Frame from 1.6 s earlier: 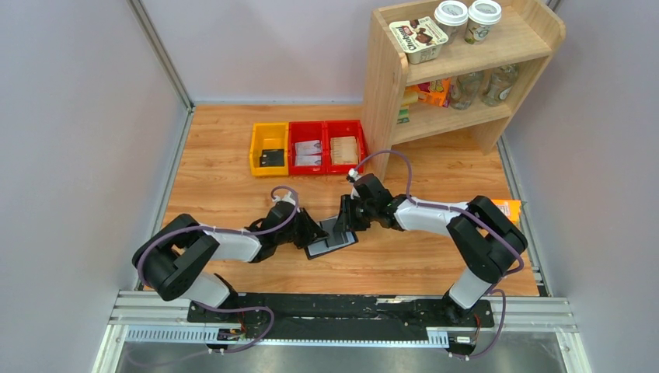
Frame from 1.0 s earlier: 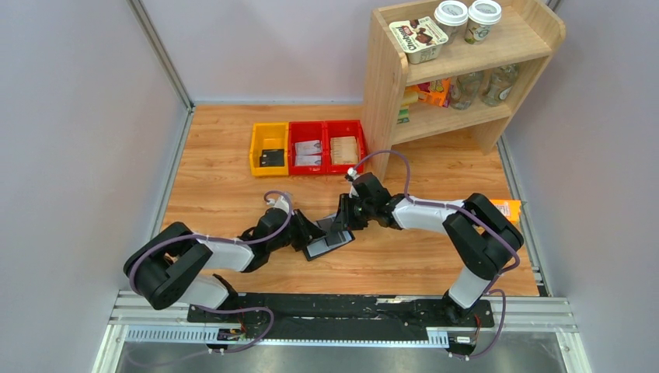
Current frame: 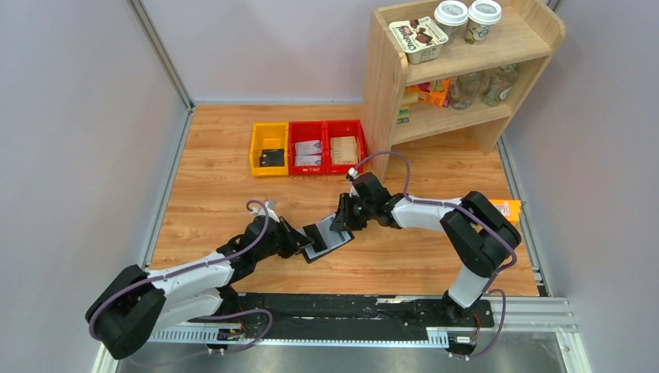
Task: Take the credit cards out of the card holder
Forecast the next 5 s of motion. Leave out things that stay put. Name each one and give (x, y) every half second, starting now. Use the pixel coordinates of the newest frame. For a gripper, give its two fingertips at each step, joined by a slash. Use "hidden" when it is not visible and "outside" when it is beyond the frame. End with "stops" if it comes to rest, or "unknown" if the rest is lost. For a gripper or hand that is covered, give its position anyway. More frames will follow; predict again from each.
black credit card: (315, 238) (310, 221) (312, 204) (324, 198) (332, 198) (337, 197) (341, 196) (340, 195) (337, 196) (317, 188) (298, 172)
robot's left gripper: (312, 241)/(312, 241) (304, 234)/(304, 234) (307, 211)/(307, 211) (321, 203)/(321, 203) (331, 205)/(331, 205) (309, 195)/(325, 212) (299, 202)/(317, 206) (322, 204)/(331, 204) (323, 198)/(324, 197) (310, 189)/(310, 189) (267, 165)/(267, 165)
robot's right gripper: (332, 227)/(337, 228) (336, 220)/(350, 219) (337, 200)/(357, 204) (338, 188)/(355, 200) (340, 195)/(341, 197) (345, 198)/(345, 198) (350, 194)/(350, 194) (346, 190)/(346, 190) (342, 192)/(342, 192) (342, 195)/(353, 201) (350, 205)/(370, 209)

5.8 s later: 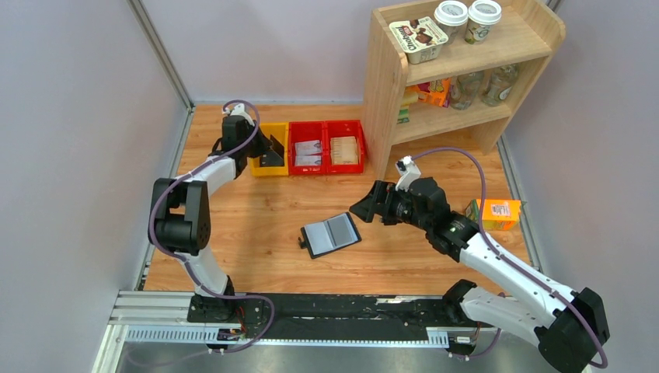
robot's left gripper: (271, 143)/(271, 143) (261, 153)/(272, 149) (278, 166)/(287, 165) (314, 220)/(319, 220) (309, 240)/(314, 240) (309, 243)/(313, 242) (311, 243)/(314, 242) (315, 242)/(315, 242) (312, 245)/(312, 245) (311, 238)/(312, 238) (328, 227)/(328, 227)
robot's right gripper: (351, 208)/(372, 208) (348, 207)/(370, 208) (348, 215)/(369, 217) (338, 224)/(357, 223) (328, 234)/(349, 231) (329, 237)/(351, 231) (331, 240)/(352, 233) (328, 241)/(345, 236) (316, 244)/(334, 238) (316, 246)/(334, 242) (330, 228)/(349, 226)

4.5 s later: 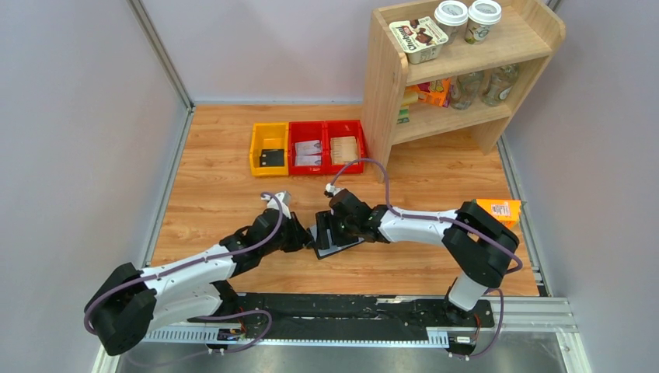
black credit card: hidden (346, 232) (346, 232) (346, 232) (343, 233) (340, 234) (338, 234) (337, 235) (336, 231) (335, 230) (330, 233)
robot's left gripper: (312, 237)/(312, 237) (328, 229)/(328, 229) (326, 238)/(326, 238) (326, 238)/(326, 238) (324, 238)/(324, 238) (327, 234)/(331, 232) (328, 234)/(331, 232) (327, 233)/(330, 231) (329, 227)/(330, 226) (328, 228)/(329, 227) (322, 231)/(322, 231)
robot's right gripper: (317, 246)/(334, 242) (332, 226)/(351, 225) (338, 228)/(354, 227) (338, 229)/(355, 228) (337, 231)/(353, 230) (334, 232)/(348, 232) (334, 232)/(348, 232) (333, 233)/(347, 233) (332, 232)/(345, 233) stops

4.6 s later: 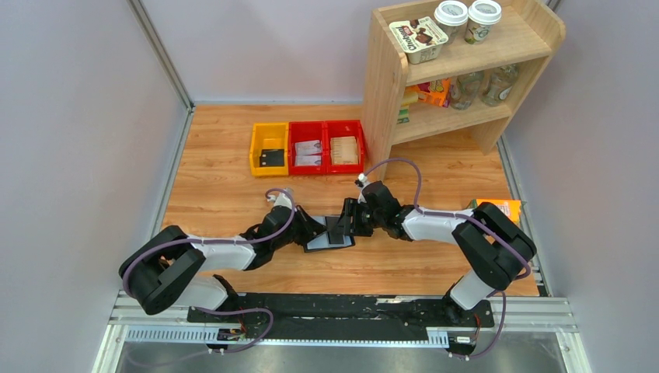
black credit card: (335, 230) (328, 234) (321, 239) (314, 243) (316, 242) (317, 241) (318, 241) (320, 240) (323, 239) (326, 238) (330, 236)
robot's left gripper: (328, 228)/(328, 228) (317, 234)/(317, 234) (307, 243)/(307, 243) (304, 245)/(308, 242) (306, 244)/(309, 241) (304, 245)/(307, 243) (304, 245)/(307, 243) (304, 245)/(308, 241) (305, 245)/(309, 242) (307, 244)/(312, 241) (310, 243)/(315, 240)
robot's right gripper: (332, 232)/(344, 233) (331, 231)/(340, 233) (330, 231)/(340, 233) (330, 231)/(339, 233) (330, 231)/(339, 233) (336, 229)/(347, 228) (323, 236)/(326, 236) (329, 237)/(331, 238) (331, 234)/(333, 235) (336, 236)/(338, 237) (339, 233)/(341, 235)

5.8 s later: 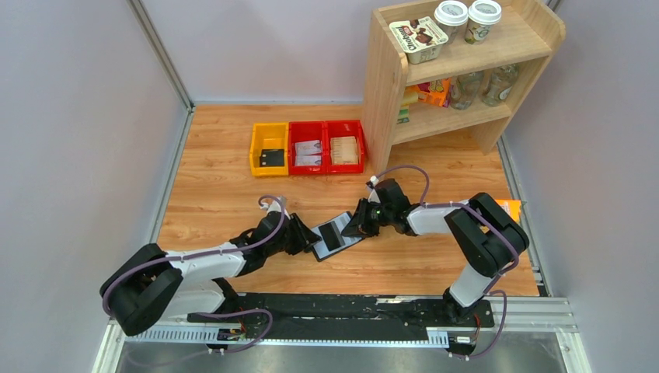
black credit card: (331, 236) (331, 236) (332, 236) (332, 235) (334, 233) (330, 231) (319, 216) hidden (330, 195) (332, 196) (338, 200)
robot's left gripper: (316, 240)/(320, 237) (321, 238)/(326, 235) (325, 237)/(330, 233) (328, 235)/(329, 234) (332, 231)/(333, 231) (328, 232)/(328, 232) (316, 217)/(316, 217) (322, 208)/(322, 208) (331, 197)/(331, 197) (334, 200)/(334, 201) (292, 186)/(313, 200)
robot's right gripper: (343, 232)/(345, 233) (344, 231)/(346, 233) (344, 231)/(346, 233) (344, 231)/(346, 233) (344, 231)/(346, 233) (344, 231)/(346, 233) (346, 219)/(356, 224) (347, 182)/(360, 192) (338, 188)/(348, 198) (336, 190)/(336, 190) (343, 193)/(343, 193)

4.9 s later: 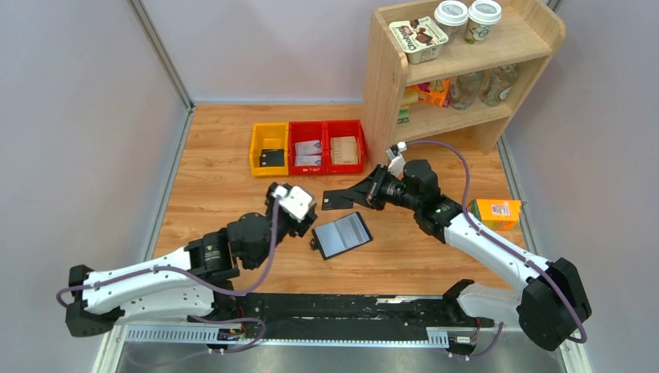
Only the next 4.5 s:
black credit card: (338, 200) (339, 199) (339, 199) (338, 198) (327, 193) (289, 170) (264, 146) (272, 151) (272, 155) (272, 158)
robot's left gripper: (296, 186)/(316, 202) (299, 201)/(312, 203) (318, 199)/(324, 199) (325, 200)/(327, 200) (320, 197)/(320, 197) (271, 169)/(271, 169) (257, 147)/(257, 147) (269, 151)/(269, 151) (261, 158)/(269, 154) (270, 155)/(281, 153)
robot's right gripper: (342, 193)/(342, 193) (345, 193)/(345, 193) (344, 191)/(344, 191) (341, 190)/(341, 190) (341, 194)/(345, 194) (352, 206)/(368, 205) (361, 217)/(382, 212) stops

